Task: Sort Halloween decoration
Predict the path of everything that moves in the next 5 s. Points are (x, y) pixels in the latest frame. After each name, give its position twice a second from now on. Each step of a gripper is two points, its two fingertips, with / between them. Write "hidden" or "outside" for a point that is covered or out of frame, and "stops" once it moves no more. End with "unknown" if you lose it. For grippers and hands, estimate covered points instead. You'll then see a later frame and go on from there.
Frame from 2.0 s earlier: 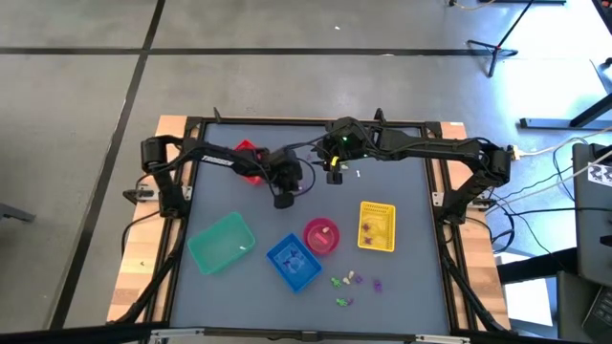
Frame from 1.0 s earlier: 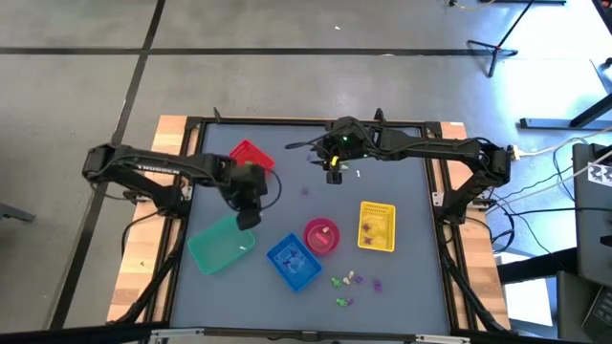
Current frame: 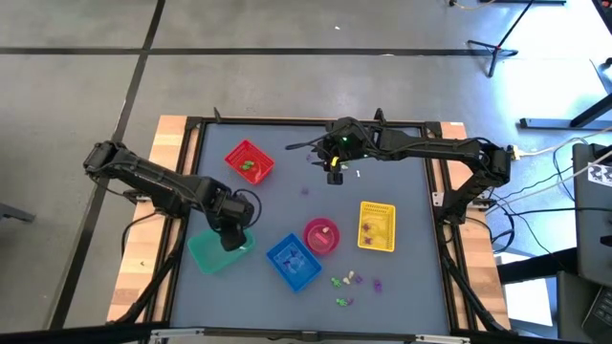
robot's left gripper: (229, 229)/(231, 234) (245, 213)/(251, 223) (254, 206)/(259, 215) stops
robot's right gripper: (312, 163)/(312, 151) (312, 163)/(312, 152) (302, 167)/(303, 156) (299, 169)/(306, 163) (298, 184)/(306, 179) (300, 190)/(309, 186) (300, 193)/(308, 188) stops

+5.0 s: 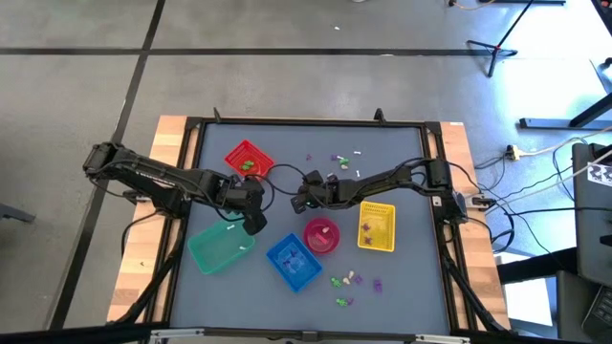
robot's right gripper: (304, 193)/(306, 192) (302, 193)/(304, 191) (296, 192)/(298, 190) (295, 193)/(298, 191) (293, 195)/(300, 189) (292, 199)/(300, 192) (296, 197)/(298, 195) (296, 197)/(297, 196) (299, 194)/(300, 194) (307, 193)/(307, 193) (322, 192)/(322, 192)

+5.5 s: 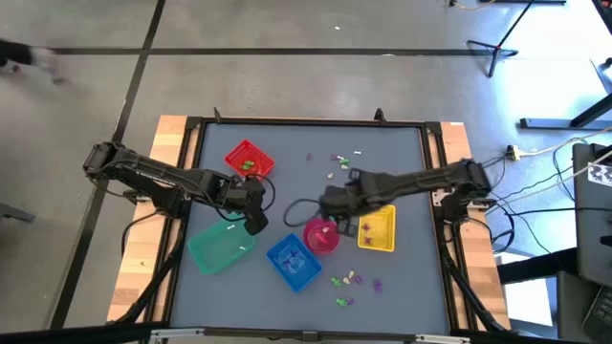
robot's left gripper: (258, 202)/(263, 211) (272, 203)/(278, 212) (283, 204)/(288, 213) (291, 197)/(295, 207) (291, 197)/(295, 207) (291, 194)/(295, 205) (291, 188)/(296, 198) stops
robot's right gripper: (347, 204)/(347, 204) (375, 220)/(375, 220) (376, 219)/(376, 218) (376, 223)/(377, 215) (379, 202)/(379, 194) (363, 171)/(364, 163) (358, 155)/(360, 149) (356, 155)/(357, 149) (356, 158)/(358, 152) stops

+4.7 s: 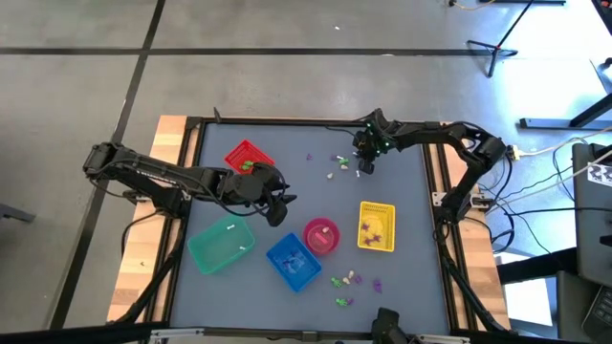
small white bone: (358, 153) (357, 153) (354, 156) (353, 158) (343, 167) (329, 179) (314, 191) (301, 202) stops
robot's left gripper: (291, 187)/(296, 197) (291, 187)/(296, 197) (291, 187)/(296, 197) (291, 187)/(296, 197) (291, 187)/(296, 197) (291, 187)/(296, 197) (295, 187)/(296, 200) (302, 192)/(302, 206) (302, 196)/(301, 209) stops
robot's right gripper: (357, 156)/(358, 155) (357, 157)/(357, 156) (355, 158)/(355, 157) (353, 159)/(353, 158) (345, 167)/(345, 167) (323, 188)/(323, 186) (309, 201)/(308, 200) (302, 205)/(302, 204) stops

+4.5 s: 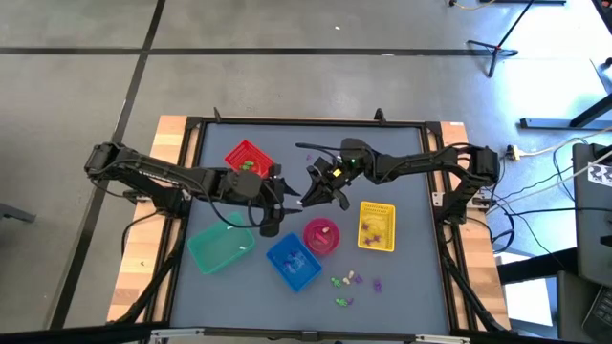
small white bone: (300, 203) (300, 203) (300, 203) (300, 204) (300, 206) hidden hidden hidden (244, 245) stops
robot's left gripper: (302, 197)/(301, 210) (302, 199)/(301, 208) (302, 202)/(302, 205) (302, 203)/(302, 204) (302, 203)/(302, 204) (278, 219)/(278, 220) (236, 232)/(237, 232) (237, 226)/(239, 232) (239, 219)/(244, 228) stops
robot's right gripper: (302, 205)/(302, 204) (302, 205)/(301, 204) (302, 205)/(302, 204) (302, 205)/(302, 204) (301, 202)/(297, 196) (306, 188)/(303, 183) (306, 187)/(304, 182) (307, 187)/(306, 182) (315, 164)/(314, 156) (328, 166)/(325, 158) (331, 176)/(327, 169)

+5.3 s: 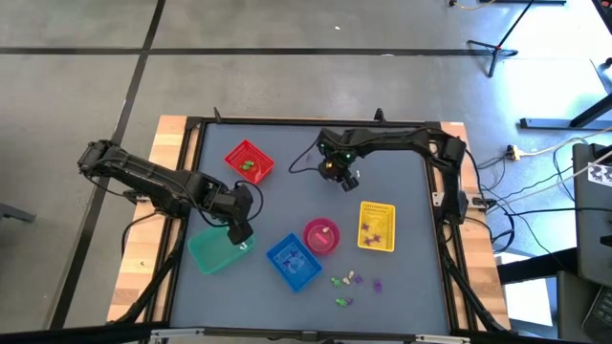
robot's right gripper: (332, 180)/(328, 174) (332, 180)/(329, 175) (332, 179)/(330, 176) (320, 186)/(318, 184) (318, 220)/(316, 218) (325, 242)/(321, 239) (325, 243)/(319, 236) (338, 247)/(333, 235) (351, 253)/(346, 239) (369, 269)/(370, 254) (359, 287)/(365, 274)

